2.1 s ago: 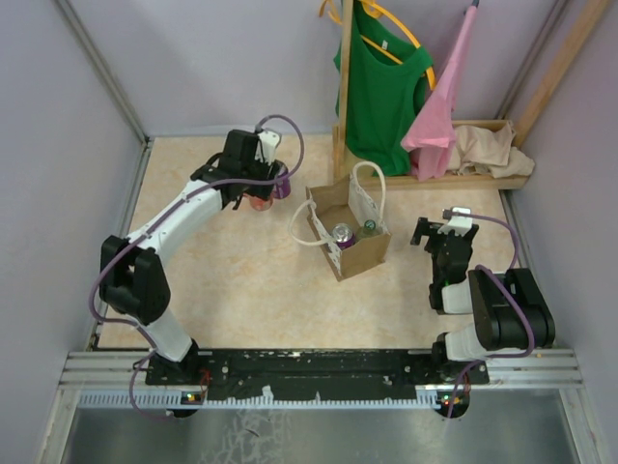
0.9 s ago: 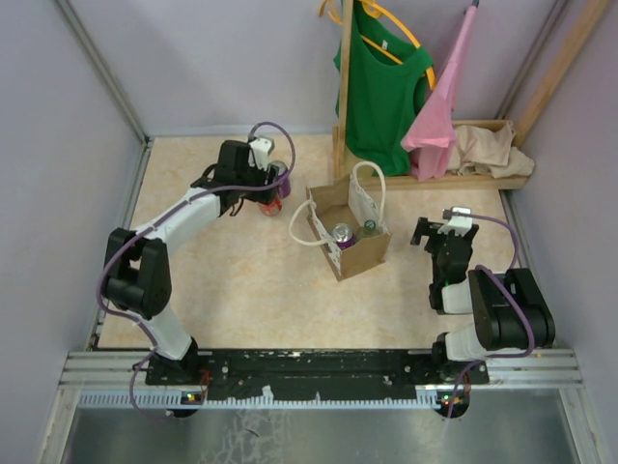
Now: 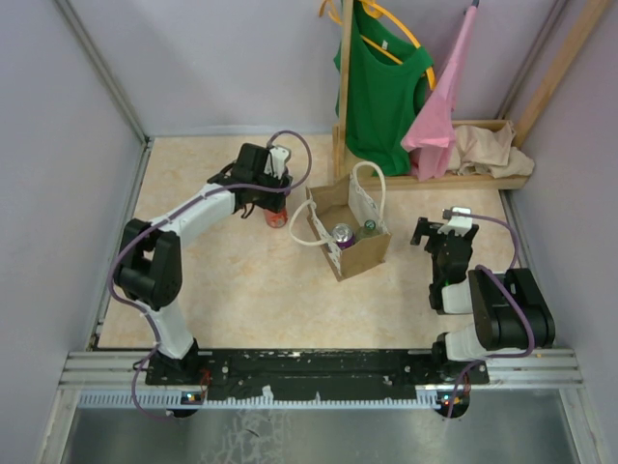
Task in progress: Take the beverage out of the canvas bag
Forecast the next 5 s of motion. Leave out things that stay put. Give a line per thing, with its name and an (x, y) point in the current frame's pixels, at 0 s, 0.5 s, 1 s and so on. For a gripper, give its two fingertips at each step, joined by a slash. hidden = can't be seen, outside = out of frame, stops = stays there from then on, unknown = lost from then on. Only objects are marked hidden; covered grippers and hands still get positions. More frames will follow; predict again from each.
robot's left gripper: (265, 196)/(285, 205) (265, 196)/(284, 205) (263, 196)/(282, 205) (260, 194)/(285, 206) (271, 160)/(299, 176) (321, 175)/(340, 202) (332, 200)/(347, 227) (335, 212)/(349, 238) stops

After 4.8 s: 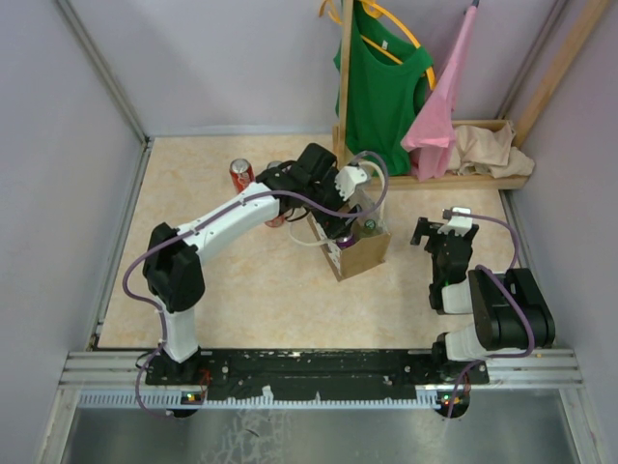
purple soda can: (343, 238) (343, 238) hidden hidden (342, 233) (337, 219) (323, 195) (293, 167) (240, 182) (234, 200) (235, 201)
robot's left gripper: (335, 209)/(349, 235) (335, 216)/(349, 241) (336, 223)/(349, 247) (339, 226)/(349, 244) (337, 217)/(348, 235) (339, 198)/(351, 216) (329, 181)/(342, 199) (288, 142)/(306, 159) (227, 166)/(249, 175) (223, 190)/(245, 195) (226, 194)/(247, 197)

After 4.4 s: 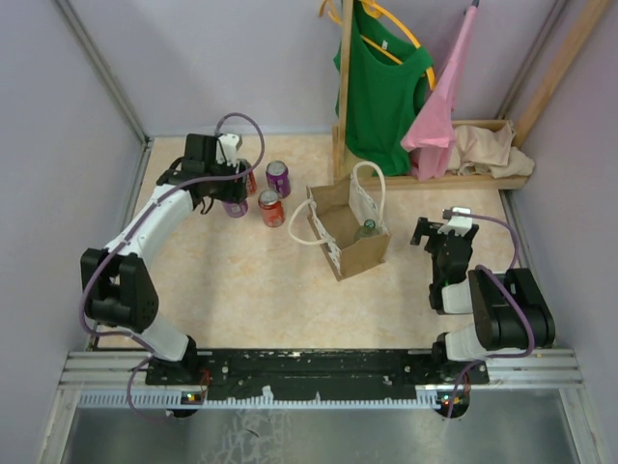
robot's left gripper: (224, 189)/(245, 194) (225, 192)/(246, 196) (229, 194)/(249, 197) (222, 188)/(251, 192) (275, 151)/(302, 171) (339, 181)/(355, 209) (356, 189)/(368, 219) (365, 197)/(375, 227) (369, 203)/(378, 231) (367, 206)/(376, 232) (368, 212)/(376, 234)

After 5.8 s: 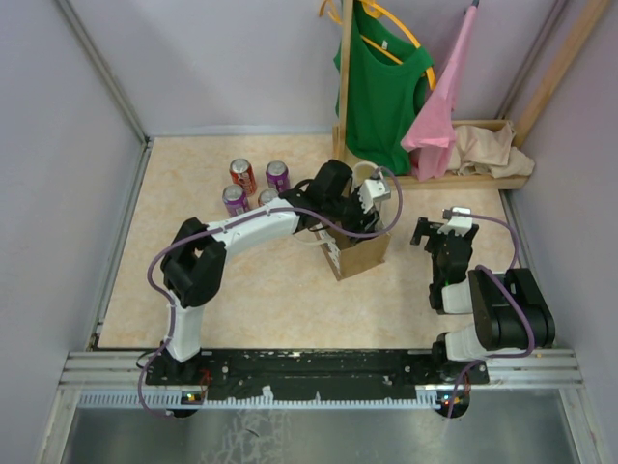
clear bottle with green cap: hidden hidden hidden hidden (357, 229) (363, 230) (339, 201) (298, 168) (255, 182) (249, 228) (247, 229)
robot's left gripper: (371, 220)/(377, 237) (375, 220)/(378, 229) (372, 218)/(375, 227) (364, 216)/(367, 225) (368, 217)/(371, 226) (374, 216)/(376, 225) (347, 173)/(351, 182) (300, 137)/(307, 145) (253, 156)/(263, 162) (248, 204)/(258, 208) (245, 205)/(254, 208)

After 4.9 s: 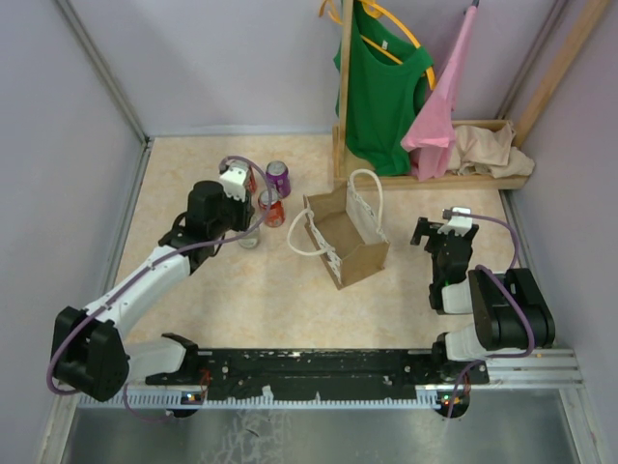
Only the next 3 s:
robot's left gripper: (244, 206)/(254, 209) (247, 209)/(257, 212) (242, 205)/(263, 211) (230, 191)/(262, 199) (145, 167)/(180, 158) (146, 193)/(177, 180) (148, 196)/(179, 183)

